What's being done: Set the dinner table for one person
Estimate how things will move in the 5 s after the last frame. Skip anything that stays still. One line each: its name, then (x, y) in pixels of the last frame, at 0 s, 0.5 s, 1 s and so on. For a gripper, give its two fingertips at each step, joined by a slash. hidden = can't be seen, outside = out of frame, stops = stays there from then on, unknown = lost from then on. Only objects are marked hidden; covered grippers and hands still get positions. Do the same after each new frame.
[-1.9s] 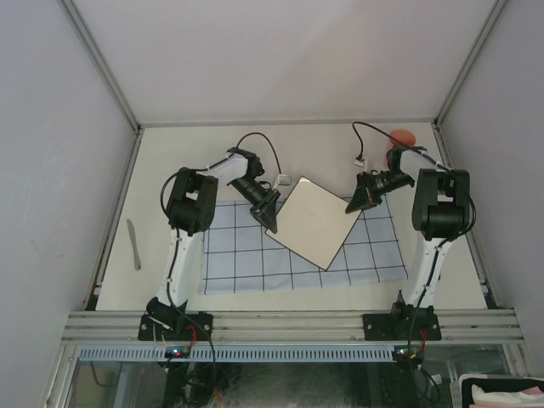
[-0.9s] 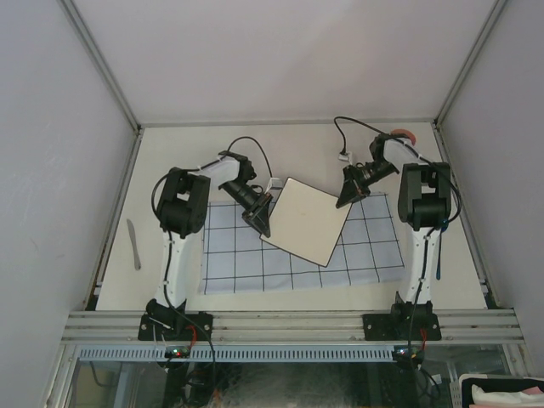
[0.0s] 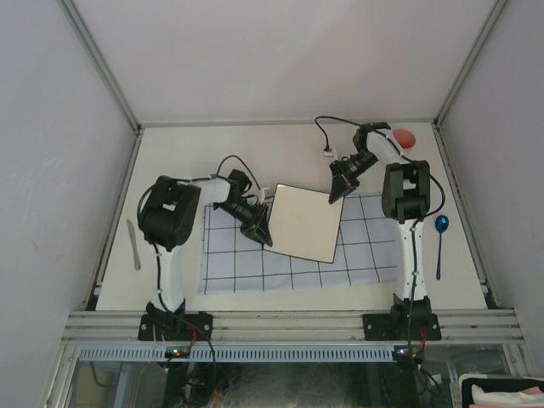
cream square plate: (304, 224) (304, 223) (305, 223) (306, 223) (306, 227) (312, 229) (312, 242) (310, 246) (311, 243) (309, 246) (308, 247)
grid-patterned cloth placemat: (299, 243) (299, 243) (299, 243) (299, 243) (299, 243) (300, 244) (294, 255) (292, 260) stops
robot's left gripper: (272, 245)/(273, 244) (273, 244)/(274, 244) (275, 249)/(276, 248) (278, 249)/(280, 248) (279, 254)/(281, 253) (287, 258)/(289, 256) (281, 270)/(283, 268) (278, 271)/(279, 270) (276, 267)/(277, 266) (273, 270)/(274, 270) (273, 271)/(273, 270)
robot's right gripper: (330, 203)/(330, 203) (329, 202)/(330, 202) (325, 202)/(327, 202) (325, 201)/(327, 201) (319, 203)/(322, 202) (308, 204)/(311, 203) (295, 220)/(297, 219) (301, 216)/(303, 216) (304, 209)/(305, 209) (301, 214)/(302, 214) (300, 215)/(302, 215)

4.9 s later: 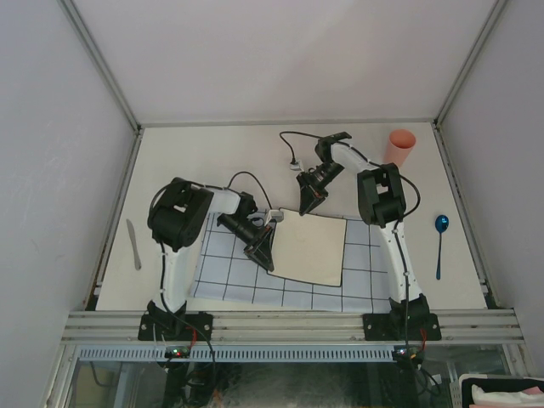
cream square plate: (309, 247) (307, 249) (305, 252) (307, 249) (310, 245) (310, 241) (306, 243) (302, 244) (300, 251) (299, 256) (300, 258)
robot's left gripper: (273, 271)/(273, 270) (270, 273)/(271, 272) (269, 271)/(270, 270) (270, 269)/(270, 268) (271, 254)/(272, 254) (269, 248)/(270, 248) (261, 242)/(262, 242) (259, 243)/(260, 243) (261, 229)/(263, 230) (258, 227)/(264, 228) (255, 217)/(264, 220)
robot's right gripper: (300, 215)/(302, 215) (297, 218)/(298, 218) (294, 219)/(295, 219) (290, 219)/(294, 219) (285, 209)/(291, 207) (287, 206)/(290, 205) (286, 203)/(287, 203) (287, 206)/(288, 206) (284, 213)/(284, 213) (284, 217)/(284, 216) (287, 220)/(287, 220)

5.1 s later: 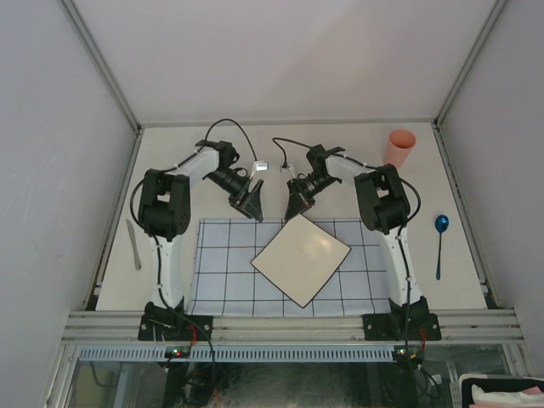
cream square plate: (301, 259) (301, 259) (301, 256) (299, 252) (295, 253) (292, 257) (289, 261) (288, 265) stops
grid-patterned cloth placemat: (290, 267) (290, 267) (290, 267) (290, 267) (289, 268) (286, 272) (286, 274) stops
robot's left gripper: (253, 217)/(262, 220) (250, 217)/(258, 220) (244, 216)/(250, 218) (231, 208)/(238, 210) (215, 216)/(223, 218) (207, 221)/(215, 222) (207, 226)/(215, 228) (205, 229)/(213, 230) (205, 230)/(214, 231) (205, 230)/(214, 231) (198, 220)/(210, 226)
robot's right gripper: (287, 221)/(287, 221) (285, 221)/(285, 221) (278, 219)/(279, 219) (271, 219)/(271, 219) (262, 223)/(263, 223) (258, 226)/(258, 226) (254, 232)/(254, 232) (251, 237)/(251, 236) (251, 241)/(251, 241) (251, 241)/(251, 240) (274, 224)/(277, 217)

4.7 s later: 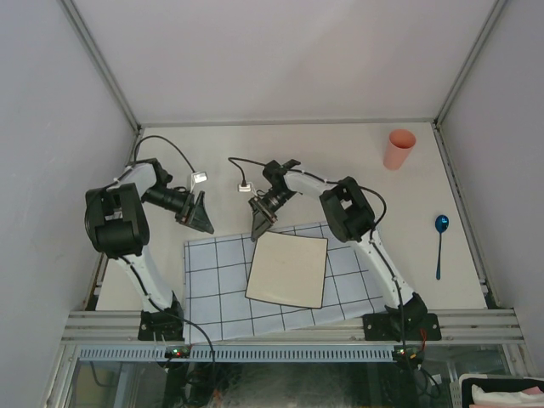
cream square plate: (287, 269) (287, 269) (287, 269) (287, 269) (287, 269) (287, 269) (287, 269) (287, 269) (287, 267) (289, 261) (290, 250)
grid-patterned cloth placemat: (285, 278) (285, 278) (285, 278) (285, 278) (285, 278) (285, 278) (285, 278) (285, 278) (285, 276) (287, 269) (289, 259)
robot's left gripper: (205, 230)/(213, 231) (191, 210)/(206, 220) (199, 243)/(208, 262) (203, 253)/(209, 276) (206, 256)/(210, 279) (206, 256)/(211, 274) (217, 249)/(223, 269) (225, 245)/(233, 269) (226, 241)/(235, 265) (231, 230)/(241, 252) (233, 218)/(243, 240)
robot's right gripper: (254, 239)/(255, 237) (295, 215)/(301, 203) (328, 248)/(334, 230) (338, 257)/(343, 234) (343, 263)/(345, 239) (343, 261)/(345, 237) (340, 260)/(343, 236) (338, 258)/(341, 233) (338, 249)/(342, 224) (338, 240)/(344, 216) (338, 230)/(346, 207)

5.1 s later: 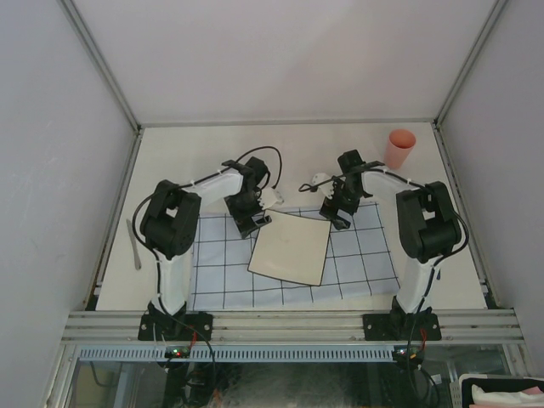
robot's left gripper: (234, 215)/(244, 236) (236, 201)/(246, 221) (232, 210)/(241, 235) (232, 233)/(239, 258) (235, 234)/(243, 258) (235, 233)/(243, 257) (234, 216)/(245, 237) (234, 213)/(245, 233) (231, 206)/(243, 225) (231, 207)/(243, 226) (226, 223)/(237, 244)
robot's right gripper: (338, 227)/(345, 205) (337, 218)/(345, 196) (336, 220)/(343, 195) (339, 255)/(344, 231) (337, 252)/(342, 228) (336, 246)/(341, 221) (336, 237)/(342, 213) (337, 233)/(343, 210) (338, 233)/(345, 210) (339, 231)/(347, 206) (341, 230)/(349, 205)

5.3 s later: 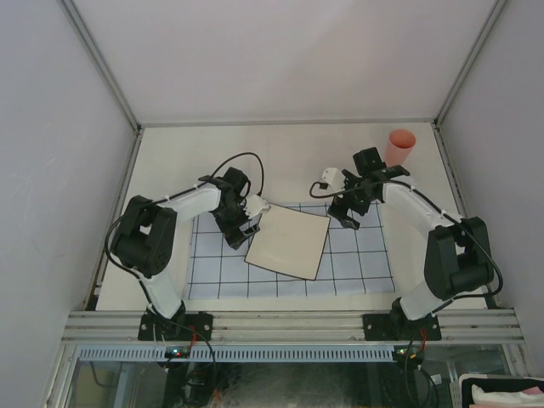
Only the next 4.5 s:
robot's left gripper: (226, 227)/(238, 248) (226, 225)/(237, 247) (226, 224)/(237, 245) (227, 219)/(238, 240) (226, 219)/(238, 239) (223, 229)/(234, 251) (224, 236)/(235, 258) (223, 235)/(234, 257) (224, 229)/(235, 250) (223, 229)/(235, 250)
robot's right gripper: (344, 225)/(353, 199) (347, 218)/(358, 191) (353, 218)/(367, 191) (360, 216)/(375, 189) (362, 216)/(378, 190) (359, 217)/(375, 191) (359, 220)/(375, 195) (360, 219)/(376, 194) (363, 218)/(380, 193) (366, 218)/(383, 194)

